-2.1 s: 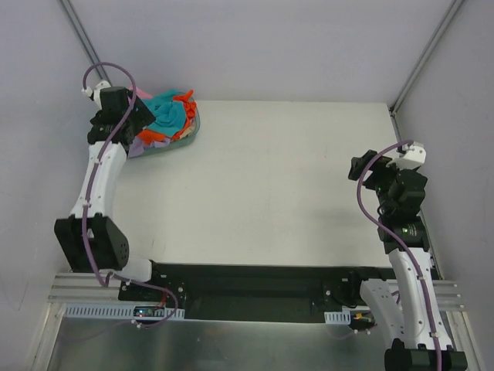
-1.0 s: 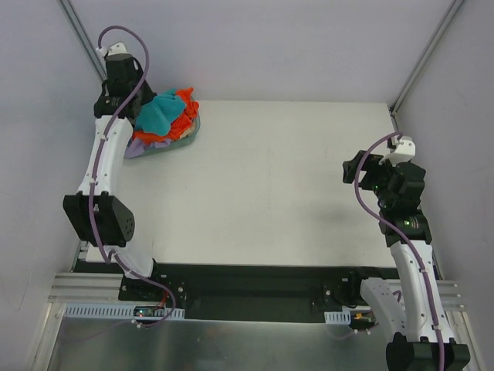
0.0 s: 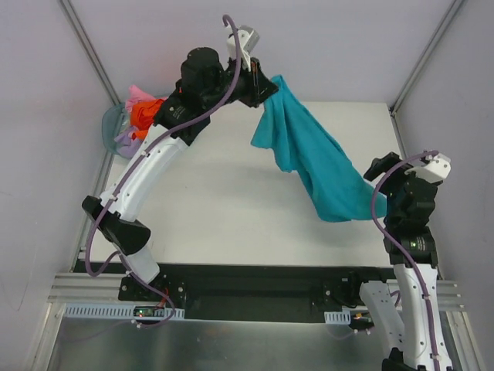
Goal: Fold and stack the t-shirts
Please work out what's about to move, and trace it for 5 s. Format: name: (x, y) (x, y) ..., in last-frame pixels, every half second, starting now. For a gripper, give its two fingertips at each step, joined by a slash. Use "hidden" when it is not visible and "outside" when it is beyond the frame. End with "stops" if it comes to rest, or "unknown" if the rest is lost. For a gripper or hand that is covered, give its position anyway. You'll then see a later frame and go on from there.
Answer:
teal t-shirt: (320, 161) (290, 190) (290, 190) (290, 190) (287, 186) (286, 168) (284, 158) (270, 188) (280, 214) (280, 215) (282, 185)
robot's left gripper: (275, 84)/(277, 85) (207, 166)/(232, 163) (204, 195)/(226, 187) (219, 195)/(225, 193) (220, 191)/(221, 191) (217, 150)/(218, 149) (170, 88)/(171, 88) (208, 145)/(208, 145) (213, 179)/(214, 178) (213, 176)/(214, 176) (211, 169)/(212, 169)
robot's right gripper: (376, 159)/(404, 174) (370, 172)/(395, 189) (357, 207)/(377, 228) (346, 219)/(362, 240) (342, 214)/(346, 220) (353, 164)/(353, 164) (403, 119)/(403, 119) (349, 192)/(349, 193) (342, 210)/(354, 220) (349, 209)/(352, 211) (361, 186)/(361, 186)

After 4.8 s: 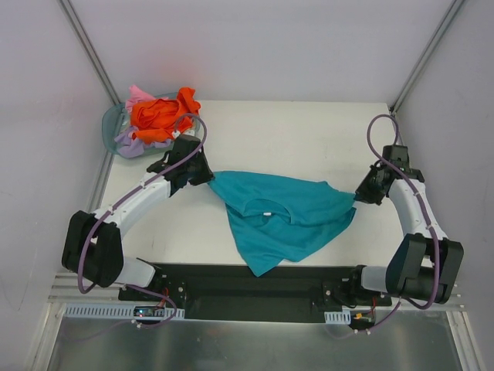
teal t-shirt: (281, 215) (283, 144) (293, 109) (285, 165) (278, 197) (278, 198) (281, 192) (291, 192) (293, 193) (293, 193) (289, 172)
robot's left gripper: (213, 176)/(213, 176) (210, 102)/(211, 101) (201, 29)/(202, 29) (196, 188)/(206, 183) (207, 196)/(230, 188) (215, 214)/(239, 205) (218, 193)/(242, 185) (251, 142)/(271, 137) (240, 146)/(263, 143) (232, 181)/(255, 177) (224, 152)/(244, 143)
robot's right gripper: (356, 198)/(356, 198) (381, 129)/(381, 129) (427, 64)/(427, 64) (363, 215)/(368, 219) (339, 196)/(361, 210) (305, 158)/(326, 166) (311, 170)/(331, 179) (302, 222)/(325, 229) (326, 183)/(349, 194) (335, 183)/(356, 195) (331, 164)/(350, 176)

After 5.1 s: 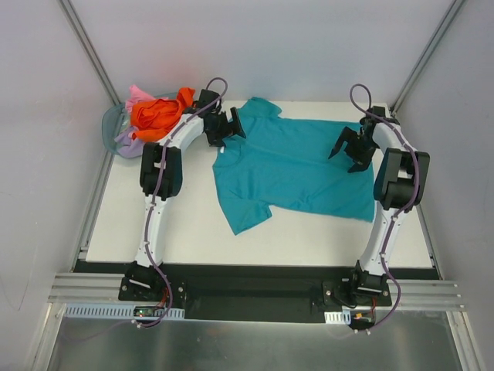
teal t-shirt: (287, 165) (289, 162) (289, 162) (289, 162) (286, 169) (284, 172) (286, 173) (287, 182) (289, 177) (287, 170) (286, 165)
robot's left gripper: (226, 145)/(246, 136) (228, 141)/(250, 135) (225, 221)/(244, 220) (238, 226)/(246, 226) (234, 236)/(234, 236) (230, 240)/(231, 240) (231, 239)/(231, 239) (227, 244)/(228, 244) (238, 208)/(239, 208) (239, 173)/(240, 173) (235, 152)/(238, 151)
robot's right gripper: (331, 158)/(350, 171) (338, 155)/(358, 168) (357, 187)/(376, 207) (359, 188)/(378, 208) (363, 209)/(380, 231) (363, 219)/(375, 235) (370, 227)/(370, 228) (371, 234)/(371, 234) (369, 216)/(369, 216) (369, 190)/(369, 190) (366, 173)/(369, 177)

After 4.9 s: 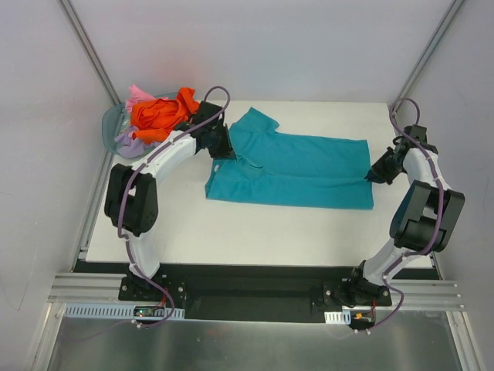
teal t-shirt: (286, 165) (286, 165) (284, 171) (275, 193) (264, 215) (264, 215) (264, 215) (264, 215) (264, 215) (264, 216) (268, 224)
robot's left gripper: (235, 157)/(236, 157) (216, 151)/(239, 145) (230, 176)/(251, 168) (210, 217)/(232, 207) (210, 173)/(234, 166) (214, 137)/(235, 136) (215, 151)/(226, 150) (222, 151)/(222, 151) (222, 152)/(222, 152) (220, 162)/(221, 162) (212, 192)/(213, 192)
robot's right gripper: (367, 178)/(368, 179) (354, 164)/(374, 179) (327, 182)/(347, 195) (323, 212)/(343, 227) (333, 174)/(355, 187) (338, 167)/(361, 179) (340, 166)/(363, 177) (335, 164)/(354, 173) (342, 176)/(346, 177) (343, 179)/(343, 179) (349, 188)/(349, 188)

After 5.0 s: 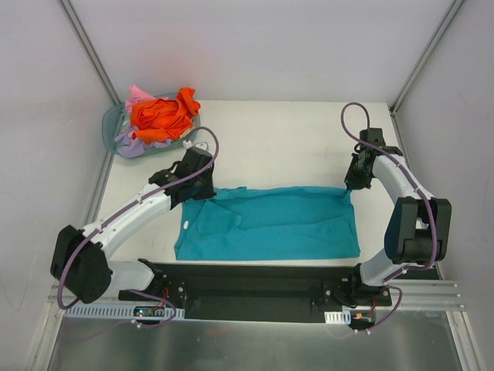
teal t-shirt: (268, 224) (268, 227) (268, 228) (268, 228) (274, 204) (273, 201) (272, 202) (272, 202) (277, 188) (277, 182) (277, 182)
robot's left gripper: (212, 192)/(213, 192) (207, 221)/(208, 221) (199, 235)/(222, 229) (204, 226)/(227, 216) (227, 170)/(246, 158) (265, 131)/(277, 117) (257, 120)/(272, 109) (206, 133)/(229, 127) (195, 181)/(218, 174) (219, 206)/(242, 200) (241, 238)/(258, 237)
robot's right gripper: (349, 188)/(349, 188) (351, 189)/(352, 189) (344, 198)/(368, 209) (310, 195)/(331, 205) (311, 204)/(330, 217) (277, 249)/(298, 251) (266, 191)/(289, 189) (259, 175)/(282, 174) (266, 153)/(288, 158) (272, 156)/(295, 160) (303, 220)/(326, 228)

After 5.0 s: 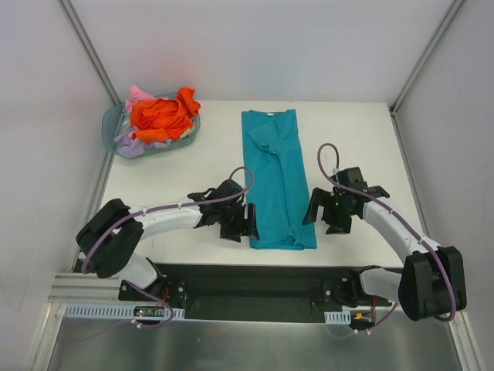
teal t-shirt: (277, 182) (277, 182) (275, 186) (273, 186) (272, 171) (272, 163) (272, 163) (272, 163) (272, 163) (272, 164) (268, 188)
robot's left gripper: (241, 239)/(258, 238) (252, 242)/(253, 242) (248, 243)/(249, 243) (244, 237)/(244, 237) (249, 178)/(249, 178) (245, 162)/(246, 162) (238, 163)/(258, 154) (226, 187)/(247, 178) (236, 201)/(244, 196) (247, 198)/(247, 198) (237, 216)/(238, 216)
robot's right gripper: (303, 223)/(326, 232) (306, 238)/(321, 245) (309, 254)/(309, 254) (302, 237)/(302, 237) (300, 179)/(300, 179) (297, 163)/(297, 163) (290, 156)/(306, 163) (294, 182)/(314, 190) (295, 200)/(306, 206) (300, 205)/(300, 205) (299, 226)/(299, 226)

